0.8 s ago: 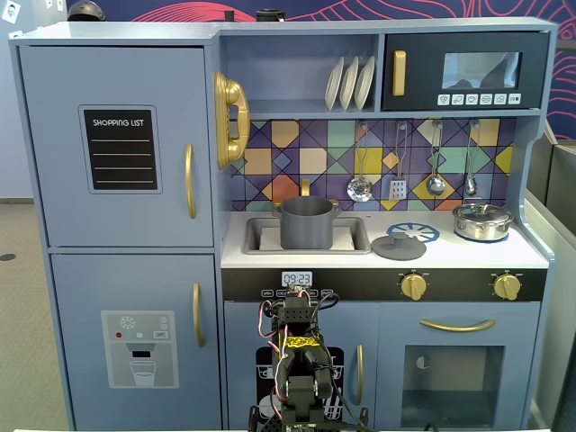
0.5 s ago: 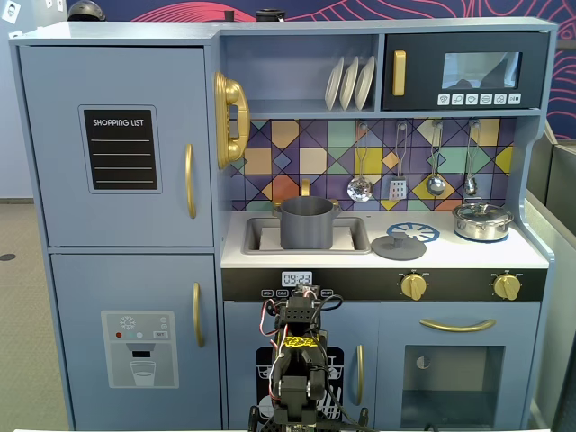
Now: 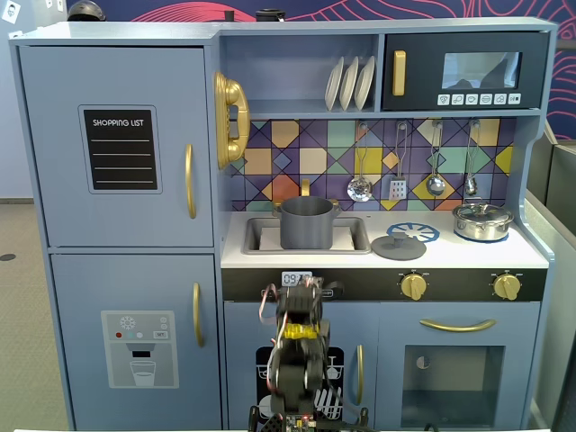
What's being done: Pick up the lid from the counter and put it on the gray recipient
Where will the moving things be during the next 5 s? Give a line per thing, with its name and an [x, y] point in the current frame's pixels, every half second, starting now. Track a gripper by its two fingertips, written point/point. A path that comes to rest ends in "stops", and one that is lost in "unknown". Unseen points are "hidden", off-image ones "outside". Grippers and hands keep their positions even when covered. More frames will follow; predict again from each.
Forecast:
gray pot lid: [399, 247] [399, 247] [399, 247] [399, 247] [399, 247] [399, 247] [402, 247] [400, 246] [371, 226] [335, 202] [317, 196]
black robot gripper: [309, 293]/[315, 293] [332, 233]/[348, 236] [360, 236]/[384, 236] [376, 240]/[403, 243] [385, 241]/[410, 246] [392, 239]/[414, 244] [397, 238]/[408, 240] [394, 236]/[402, 237] [364, 217]/[374, 218] [329, 194]/[339, 194] [312, 187]/[322, 187]

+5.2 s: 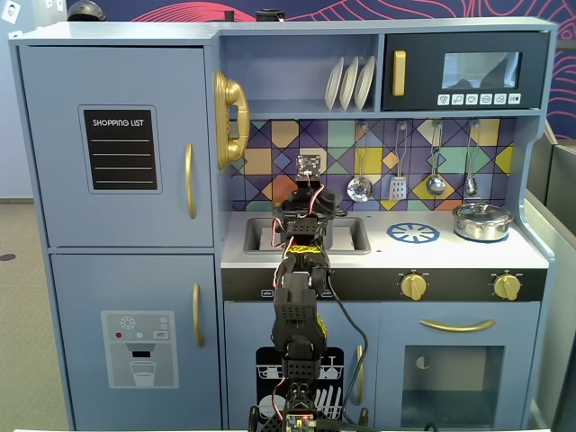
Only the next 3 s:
black robot gripper: [310, 189]/[320, 189] [304, 191]/[314, 191] [301, 195]/[316, 195] [301, 232]/[312, 232] [300, 268]/[309, 268] [299, 299]/[306, 299] [303, 309]/[309, 309]

